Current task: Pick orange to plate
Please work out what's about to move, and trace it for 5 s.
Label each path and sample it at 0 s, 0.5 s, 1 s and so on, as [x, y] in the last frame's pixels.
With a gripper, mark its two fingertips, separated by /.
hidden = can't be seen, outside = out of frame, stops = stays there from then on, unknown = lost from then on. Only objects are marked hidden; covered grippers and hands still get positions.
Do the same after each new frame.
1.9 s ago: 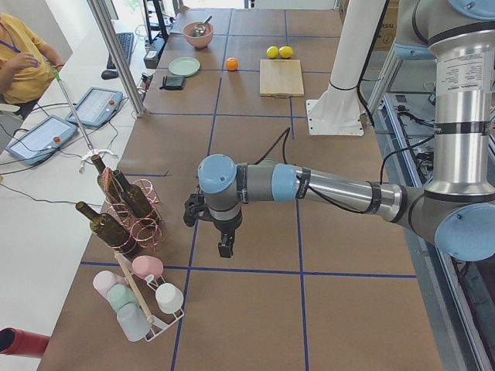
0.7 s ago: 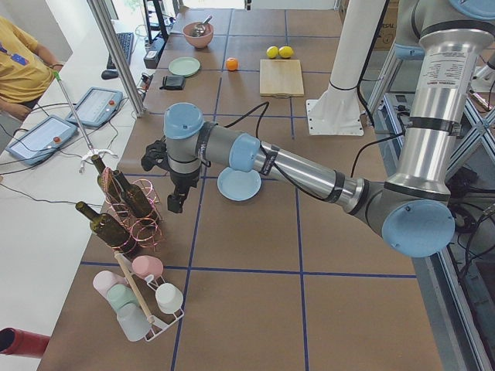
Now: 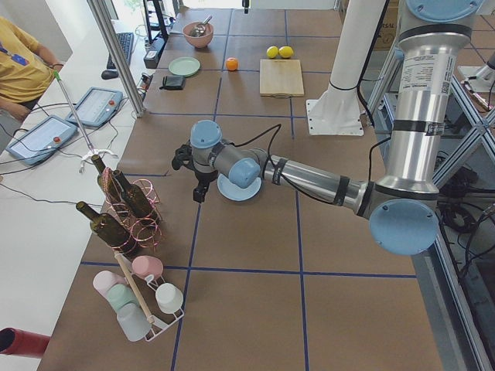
light blue plate: [239, 183] [239, 183] [239, 183] [239, 183] [239, 177] [237, 150] [236, 123] [236, 112] stops
left gripper: [198, 202]/[201, 198] [225, 212]/[227, 207] [239, 212]/[241, 206] [242, 209]/[243, 205] [243, 201]/[244, 198] [240, 171]/[241, 168] [237, 141]/[238, 138] [234, 130]/[235, 127] [231, 132]/[232, 128] [223, 144]/[225, 141] [201, 185]/[205, 184]

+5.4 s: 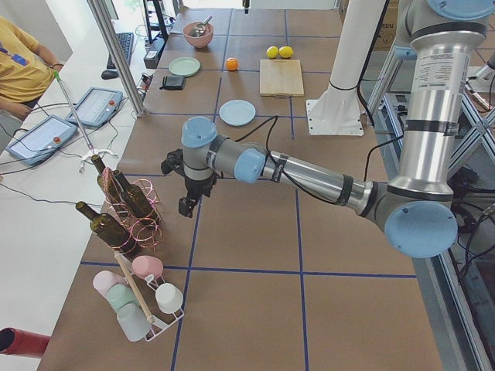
orange: [232, 64] [232, 64] [232, 64] [232, 64] [232, 64] [232, 64] [230, 67] [228, 69] [227, 73] [232, 89] [236, 105]
left gripper: [184, 216]/[190, 217] [201, 242]/[206, 241] [218, 268]/[222, 264] [234, 292]/[236, 286] stops
right gripper: [246, 14]/[246, 12] [241, 24]/[241, 21] [236, 34]/[236, 30] [231, 44]/[231, 40] [232, 55]/[232, 51] [232, 67]/[232, 62] [231, 70]/[231, 65] [229, 72]/[229, 67] [229, 77]/[229, 72] [232, 93]/[232, 87] [235, 109]/[236, 103]

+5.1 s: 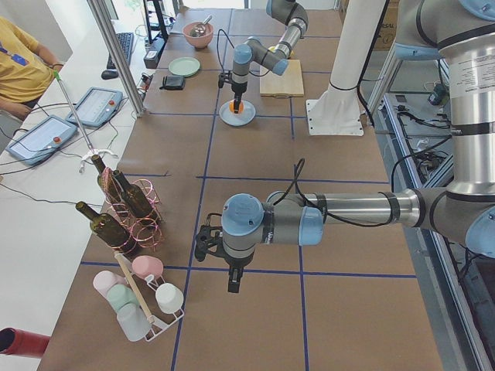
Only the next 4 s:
left gripper: [233, 293]/[235, 287] [233, 293]/[235, 287] [233, 293]/[235, 287] [233, 293]/[235, 287] [231, 289]/[234, 283] [230, 285]/[232, 279] stops
right gripper: [236, 112]/[237, 106] [235, 113]/[236, 107] [233, 107]/[233, 101] [223, 80]/[224, 75] [225, 46]/[226, 42] [230, 12]/[230, 9] outside outside outside

